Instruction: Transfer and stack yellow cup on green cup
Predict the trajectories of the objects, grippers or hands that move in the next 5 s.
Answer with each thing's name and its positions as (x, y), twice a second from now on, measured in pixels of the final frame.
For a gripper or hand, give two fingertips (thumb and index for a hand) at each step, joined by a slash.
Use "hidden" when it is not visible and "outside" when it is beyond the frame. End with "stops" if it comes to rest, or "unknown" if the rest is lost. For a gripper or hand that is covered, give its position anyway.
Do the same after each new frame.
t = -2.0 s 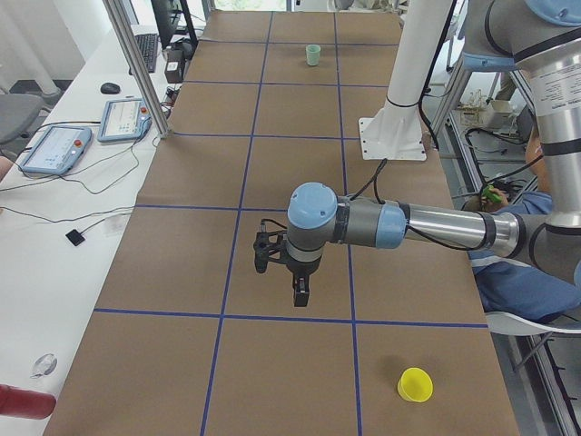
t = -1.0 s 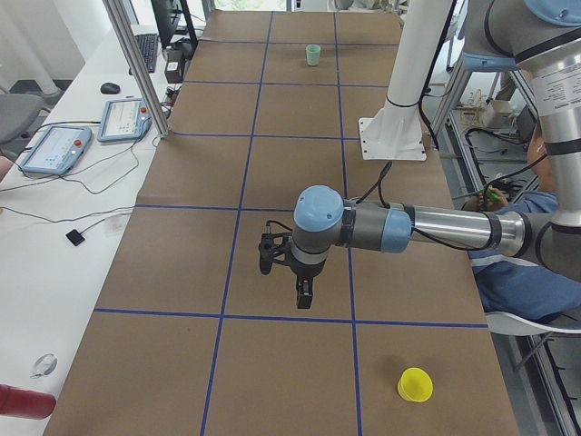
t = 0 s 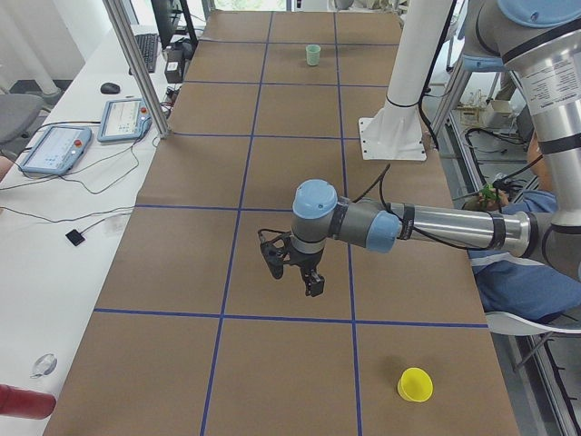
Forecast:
yellow cup: (415, 385) (415, 385) (415, 385) (415, 385) (415, 385) (415, 385) (415, 385) (416, 385) (418, 384) (417, 396) (413, 421)
robot's left gripper: (309, 293)/(295, 266) (310, 291)/(289, 273) (333, 311)/(305, 302) (375, 329)/(343, 330) (407, 350)/(376, 355) (413, 367)/(383, 372) (423, 374)/(392, 381) (429, 385)/(398, 392) (433, 388)/(402, 396) (435, 404)/(411, 409) outside

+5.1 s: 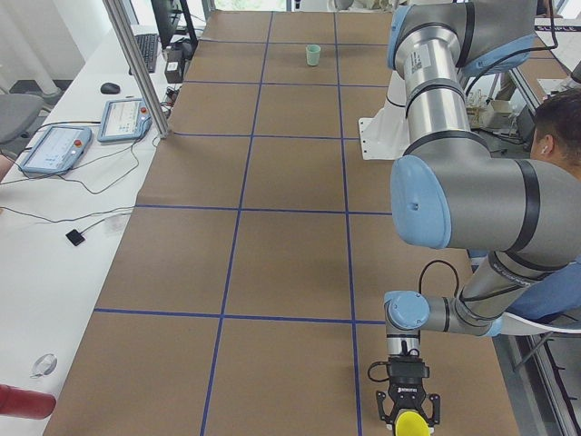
yellow cup: (412, 427) (382, 416) (351, 404) (333, 394) (329, 386) (297, 307) (254, 202) (255, 139) (269, 103) (283, 95) (292, 88)
robot's left gripper: outside outside/(347, 422) (341, 419)/(323, 398) (341, 414)/(321, 395) (328, 395)/(307, 380) (266, 292)/(257, 277) (241, 205)/(242, 191) (249, 136)/(257, 125) (273, 108)/(284, 99) (285, 101)/(297, 93) (291, 101)/(303, 93)
robot's right gripper: (298, 12)/(298, 6) (297, 14)/(297, 7) (296, 14)/(295, 7) (297, 15)/(296, 8) (297, 15)/(296, 9) (294, 16)/(293, 10) (287, 19)/(285, 13) (280, 29)/(278, 23) (280, 42)/(279, 38) (286, 61)/(286, 57) (292, 68)/(290, 65)

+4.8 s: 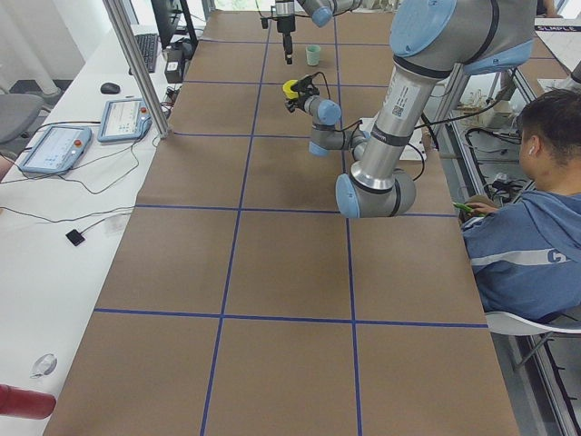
yellow cup: (291, 89) (294, 86) (297, 83) (300, 81) (300, 80) (301, 77) (301, 78) (302, 79) (303, 79) (304, 79) (301, 74)
robot's left gripper: (289, 100)/(301, 92) (295, 101)/(307, 93) (296, 93)/(309, 85) (296, 91)/(309, 84) (296, 87)/(309, 81) (297, 86)/(310, 82) (297, 87)/(310, 83) (296, 89)/(309, 85) (297, 88)/(310, 84) (298, 88)/(314, 83) (300, 88)/(318, 82)
robot's right gripper: (290, 67)/(288, 63) (295, 72)/(293, 69) (301, 80)/(298, 76) (302, 81)/(299, 77) (302, 81)/(300, 76) (303, 80)/(301, 76) (305, 82)/(303, 78) (305, 83)/(304, 80) (305, 84)/(304, 82) (304, 81)/(304, 80) (298, 71)/(298, 71)

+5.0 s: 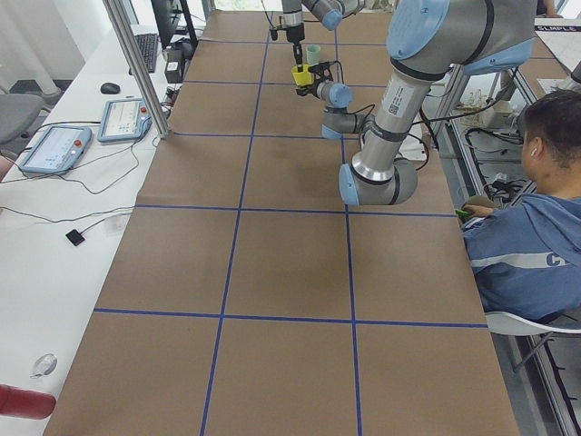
yellow cup: (301, 75) (291, 58) (294, 46) (305, 40) (313, 35) (313, 38) (313, 40) (312, 42) (313, 51) stops
person's hand: (466, 209)/(464, 205) (467, 209)/(465, 205) (469, 208)/(466, 203) (472, 205)/(468, 201) (474, 203)/(468, 200) (473, 204)/(468, 200) (502, 193)/(500, 185) (530, 182)/(530, 172) (536, 186)/(536, 175) stops
robot's left gripper: (300, 88)/(318, 82) (296, 88)/(313, 82) (292, 88)/(309, 82) (291, 88)/(308, 82) (291, 88)/(308, 81) (291, 88)/(308, 82) (290, 89)/(307, 82) (290, 88)/(307, 82) (289, 91)/(306, 84) (266, 123)/(280, 116) (236, 165)/(249, 156)
robot's right gripper: (299, 72)/(299, 72) (289, 48)/(289, 47) (303, 30)/(303, 29) (313, 30)/(313, 29) (315, 34)/(315, 34) (315, 37)/(315, 36) (314, 39)/(314, 38) (313, 39)/(313, 39) (312, 41)/(314, 35) (306, 40)/(308, 33) (292, 38)/(295, 31)

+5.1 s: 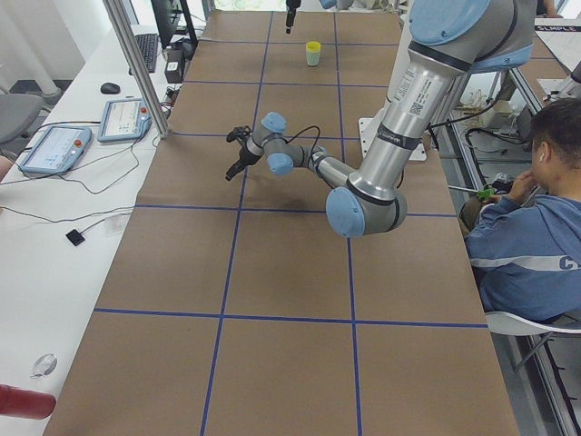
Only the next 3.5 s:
robot's left gripper: (230, 176)/(243, 166) (212, 216)/(223, 201) (207, 252)/(216, 228) (221, 265)/(230, 237) (229, 260)/(239, 233) (237, 270)/(247, 242) (245, 294)/(252, 264) (246, 301)/(252, 271)
robot's right gripper: (289, 37)/(292, 30) (281, 30)/(284, 24) (276, 26)/(279, 20) (270, 25)/(274, 18) (270, 22)/(272, 16) (277, 23)/(278, 16) (278, 21)/(280, 14) (275, 16)/(278, 9)

